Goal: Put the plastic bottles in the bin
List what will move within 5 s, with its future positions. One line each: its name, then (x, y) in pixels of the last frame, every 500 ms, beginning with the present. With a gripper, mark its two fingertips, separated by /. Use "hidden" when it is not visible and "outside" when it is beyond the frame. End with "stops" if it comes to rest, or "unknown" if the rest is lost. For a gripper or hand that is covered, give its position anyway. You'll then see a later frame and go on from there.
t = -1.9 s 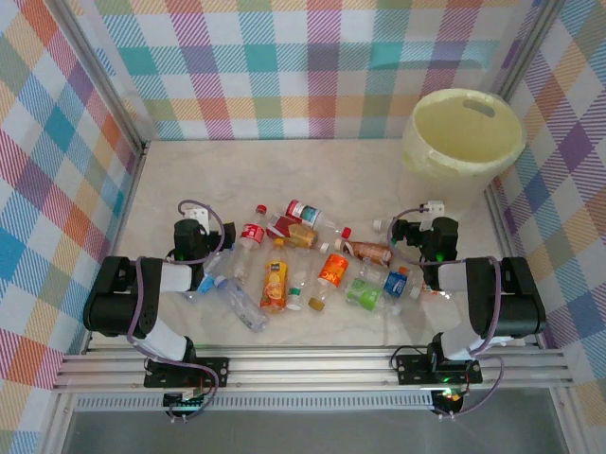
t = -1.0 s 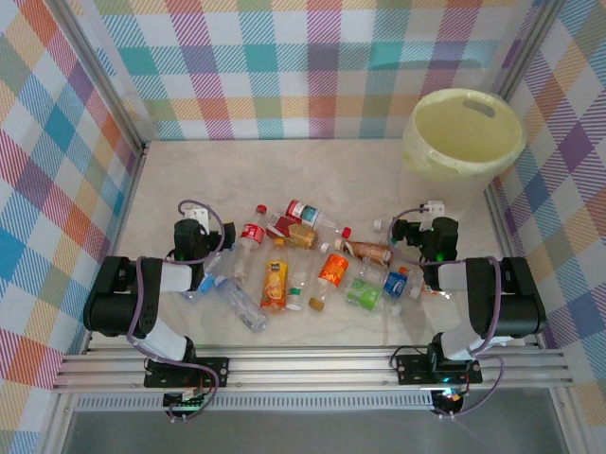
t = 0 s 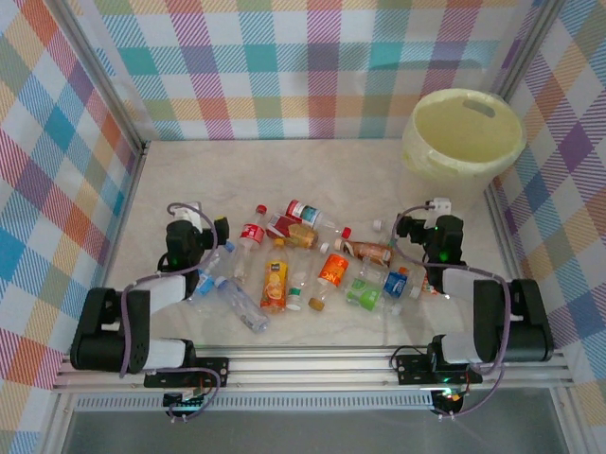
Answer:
orange-label bottle with gold cap: (329, 278) (329, 278) (329, 278) (329, 278) (329, 278) (329, 278) (329, 278) (329, 278) (329, 277) (330, 273) (336, 253)
robot's left gripper: (187, 221)/(220, 218) (203, 184)/(237, 182) (245, 156)/(272, 160) (255, 178)/(278, 187) (253, 176)/(279, 189) (264, 182)/(287, 199) (285, 200)/(303, 222) (294, 216)/(312, 245) stops
robot's right gripper: (405, 213)/(437, 215) (403, 207)/(437, 210) (356, 216)/(388, 211) (330, 221)/(353, 213) (331, 243)/(351, 237) (337, 259)/(359, 263) (329, 259)/(351, 266) (324, 259)/(345, 267) (323, 263)/(344, 270) (324, 261)/(342, 268) (329, 244)/(347, 248)

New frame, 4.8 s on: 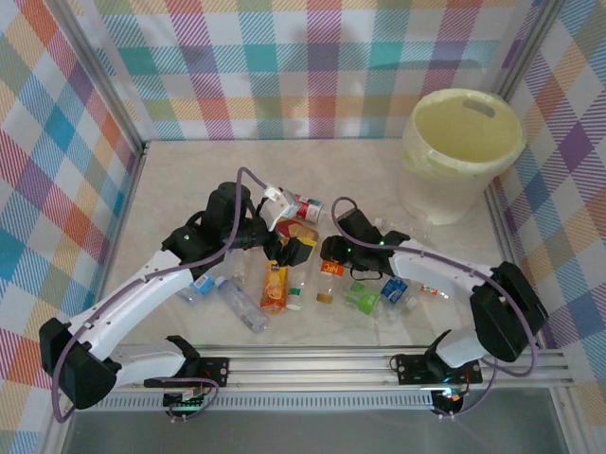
orange-label bottle with gold cap: (331, 270) (343, 228) (365, 179) (410, 127) (446, 110) (460, 125) hidden hidden hidden hidden hidden
pale yellow bin: (457, 153) (457, 153) (457, 153) (457, 153) (457, 153) (457, 153) (457, 153) (457, 153) (457, 153) (440, 156) (405, 154)
robot's left gripper: (296, 215)/(315, 244) (293, 214)/(311, 245) (285, 210)/(304, 244) (281, 207)/(303, 238) (279, 201)/(303, 229) (288, 210)/(307, 242) (290, 215)/(307, 250) stops
robot's right gripper: (326, 252)/(344, 257) (334, 225)/(353, 226) (356, 168)/(379, 164) (405, 105)/(432, 104) (457, 82)/(482, 86) (456, 106)/(477, 109) (445, 127)/(464, 132) (437, 138)/(459, 144) (423, 137)/(451, 145) (398, 145)/(424, 149) (366, 151)/(391, 150)

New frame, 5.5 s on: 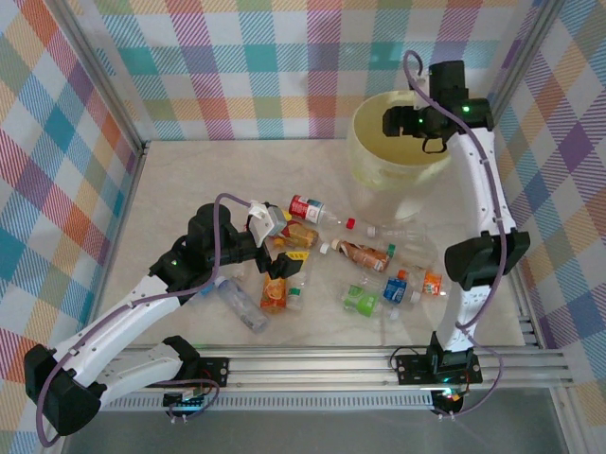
green-label bottle: (365, 302) (365, 302) (365, 302) (365, 302) (365, 302) (364, 302) (362, 304) (360, 305) (357, 306) (353, 308) (350, 306)
robot's left gripper: (291, 219)/(308, 254) (292, 220)/(308, 255) (297, 227)/(307, 265) (303, 242)/(307, 279) (307, 246)/(310, 283) (307, 246)/(310, 283) (307, 247)/(310, 284) (307, 247)/(310, 284) (307, 247)/(310, 284) (308, 248)/(311, 285) (303, 241)/(308, 280)
robot's right gripper: (390, 124)/(421, 124) (410, 159)/(444, 161) (384, 252)/(410, 251) (360, 294)/(385, 289) (349, 299)/(376, 291) (347, 305)/(374, 294) (347, 308)/(372, 296) (340, 310)/(368, 296) (342, 310)/(368, 295) (340, 308)/(361, 296) (337, 302)/(354, 294)

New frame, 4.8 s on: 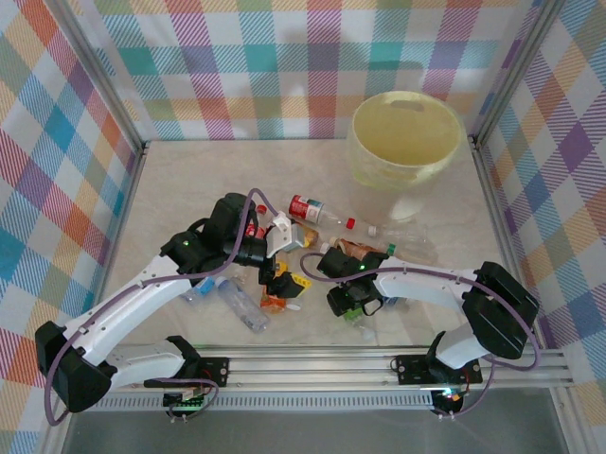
green-label bottle: (351, 309) (351, 280) (355, 220) (364, 160) (392, 112) (403, 121) (394, 142) hidden hidden hidden hidden
robot's left gripper: (308, 247)/(311, 284) (300, 235)/(308, 275) (296, 226)/(310, 264) (282, 221)/(302, 253) (289, 226)/(307, 258) (289, 226)/(307, 258) (293, 230)/(310, 262) stops
robot's right gripper: (338, 305)/(356, 296) (332, 290)/(349, 283) (336, 229)/(354, 225) (355, 152)/(375, 149) (387, 99)/(409, 99) (393, 116)/(413, 117) (383, 137)/(402, 139) (380, 150)/(399, 152) (375, 144)/(403, 149) (387, 131)/(422, 137) (393, 162)/(429, 167)

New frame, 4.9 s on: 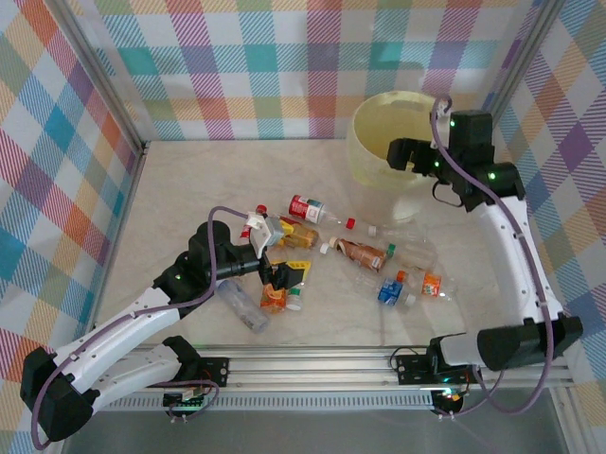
blue-label bottle with white cap: (385, 290) (385, 291) (385, 292) (378, 296) (366, 302) (361, 303) (360, 300) (359, 283) (357, 229) (381, 157) (404, 126)
robot's left gripper: (294, 231)/(310, 263) (295, 231)/(310, 264) (295, 232)/(310, 266) (296, 232)/(310, 266) (296, 234)/(311, 267) (296, 234)/(311, 267) (297, 234)/(311, 268) (296, 237)/(310, 270) (296, 238)/(312, 274) stops
robot's right gripper: (394, 150)/(431, 154) (384, 227)/(414, 235) (362, 273)/(394, 276) (361, 285)/(395, 282) (350, 303)/(381, 294) (347, 302)/(372, 294) (348, 296)/(368, 290) (345, 277)/(366, 272) (344, 216)/(367, 211) (368, 144)/(393, 143) (403, 105)/(426, 110)

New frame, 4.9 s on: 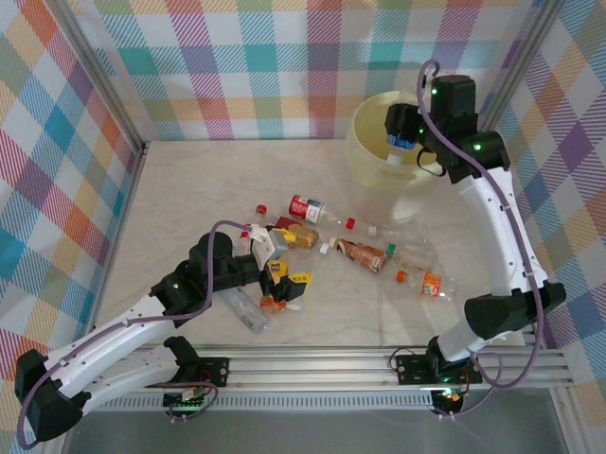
blue-label bottle with white cap: (403, 128) (408, 119) (403, 128) (398, 144) hidden hidden hidden hidden hidden hidden hidden
robot's right gripper: (395, 114)/(418, 117) (411, 96)/(433, 103) (393, 123)/(413, 129) (386, 141)/(407, 147) (385, 138)/(411, 145) (398, 122)/(428, 128) (409, 177)/(439, 184) (402, 240)/(434, 253) (420, 256)/(448, 278) (419, 258)/(445, 280) (393, 271)/(422, 289)

